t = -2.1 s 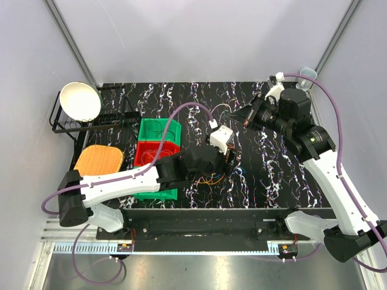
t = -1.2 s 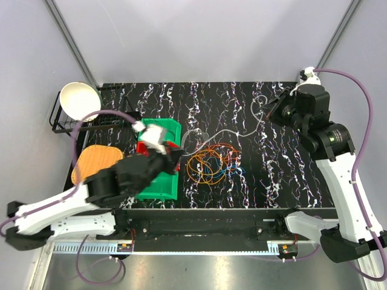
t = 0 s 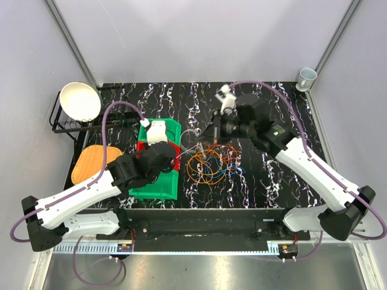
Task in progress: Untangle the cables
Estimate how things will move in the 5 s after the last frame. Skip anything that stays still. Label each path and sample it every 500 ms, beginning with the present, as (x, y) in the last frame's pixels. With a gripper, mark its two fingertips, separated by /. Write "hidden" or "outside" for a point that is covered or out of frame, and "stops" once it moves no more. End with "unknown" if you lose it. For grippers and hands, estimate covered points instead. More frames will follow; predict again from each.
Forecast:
white cable: (184, 148) (165, 175) (158, 179) (156, 182) stops
robot's left gripper: (167, 152)/(167, 152) (152, 162)/(152, 162) (144, 170)/(144, 170) (141, 172)/(141, 172) (149, 174)/(149, 174) (144, 174)/(151, 172) (143, 165)/(153, 163) (155, 159)/(172, 158) (171, 152)/(192, 153) (180, 153)/(199, 155) (188, 162)/(207, 163)
robot's right gripper: (197, 140)/(197, 140) (171, 169)/(171, 169) (158, 173)/(158, 173) (155, 174)/(155, 174) (155, 177)/(155, 177) (155, 177)/(159, 175) (164, 162)/(169, 160) (198, 146)/(218, 145) (229, 147)/(249, 150) (228, 144)/(249, 145) (227, 144)/(248, 145)

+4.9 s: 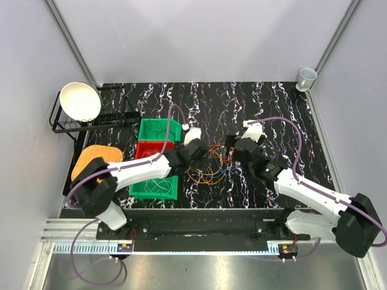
yellow cable: (206, 167) (206, 167) (205, 166) (204, 151) (203, 141) (200, 148) (190, 125) (174, 103) (162, 111) (156, 111) (153, 116)
robot's left gripper: (185, 160)/(204, 162) (195, 162)/(211, 163) (204, 163)/(204, 163) (206, 146)/(206, 146) (201, 139)/(201, 139) (198, 142)/(198, 142) (188, 120)/(188, 120) (169, 90)/(169, 90) (150, 95)/(150, 95) (140, 96)/(140, 96) (140, 102)/(140, 102)

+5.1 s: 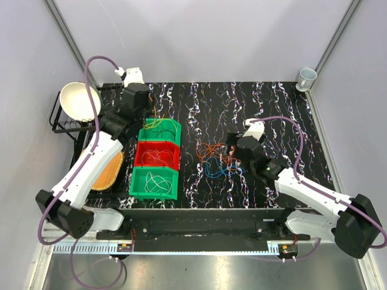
yellow cable: (152, 117) (157, 124) (157, 128) stops
robot's left gripper: (142, 104)/(142, 104) (147, 111)/(147, 111) (153, 115)/(153, 115) (159, 118)/(159, 118) (160, 134)/(160, 134) (160, 132)/(162, 131) (152, 128)/(167, 119) (162, 132)/(183, 128) (180, 141)/(200, 143) (194, 153)/(213, 156) (203, 160)/(221, 162)

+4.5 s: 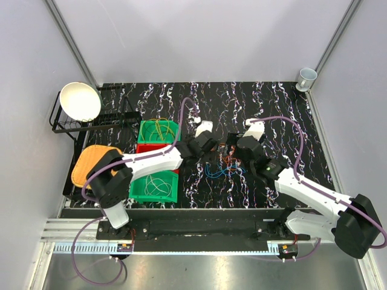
blue cable: (223, 168) (223, 168) (223, 168) (222, 172) (220, 176) (219, 179) (215, 181) (197, 173) (168, 170) (157, 180) (153, 184)
robot's left gripper: (195, 153)/(214, 156) (203, 160)/(221, 163) (211, 164)/(218, 165) (211, 167)/(214, 168) (205, 171)/(221, 176) (210, 172)/(224, 176) (216, 176)/(216, 176) (200, 161)/(200, 161) (160, 167)/(160, 167) (147, 178)/(147, 178) (148, 180)/(148, 180)
robot's right gripper: (227, 142)/(247, 143) (230, 142)/(250, 144) (235, 144)/(254, 146) (236, 144)/(257, 146) (235, 140)/(256, 145) (237, 144)/(258, 149) (235, 147)/(255, 153) (225, 154)/(244, 158) (227, 155)/(246, 159) (219, 158)/(236, 160) (217, 162)/(234, 162)

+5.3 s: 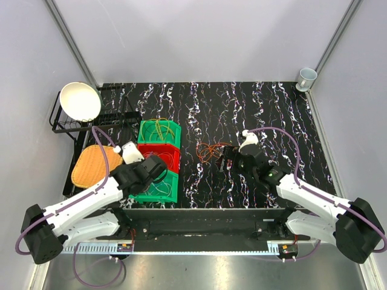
robot's left gripper: (147, 172)/(147, 172) (148, 177)/(148, 177) (152, 185)/(152, 185) (152, 190)/(155, 188) (151, 184)/(162, 178) (148, 177)/(159, 173) (154, 175)/(154, 175) (150, 186)/(150, 186) (149, 187)/(158, 185) (149, 174)/(168, 169) (168, 163)/(188, 163)
robot's right gripper: (216, 162)/(234, 163) (216, 162)/(234, 163) (216, 162)/(234, 163) (216, 162)/(234, 163) (216, 162)/(234, 163) (216, 162)/(234, 163) (216, 162)/(234, 163) (216, 162)/(234, 163) (216, 162)/(234, 163) (217, 161)/(234, 162) (230, 155)/(247, 160)

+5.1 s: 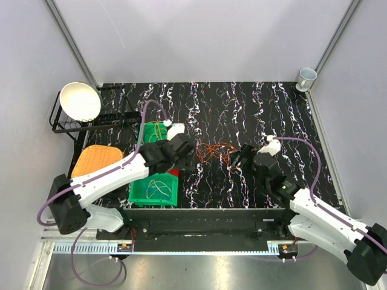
orange cable: (218, 155) (218, 155) (218, 155) (218, 155) (218, 155) (218, 155) (218, 155) (218, 154) (217, 157) (211, 160) (206, 149)
robot's left gripper: (171, 162)/(190, 163) (190, 161)/(208, 165) (200, 161)/(217, 166) (207, 159)/(224, 164) (209, 157)/(226, 162) (205, 152)/(222, 157) (206, 148)/(224, 151) (206, 147)/(219, 148) (212, 146)/(212, 146) (207, 148)/(207, 148) (200, 137)/(200, 137)
robot's right gripper: (231, 154)/(248, 160) (242, 148)/(258, 157) (246, 147)/(260, 156) stops

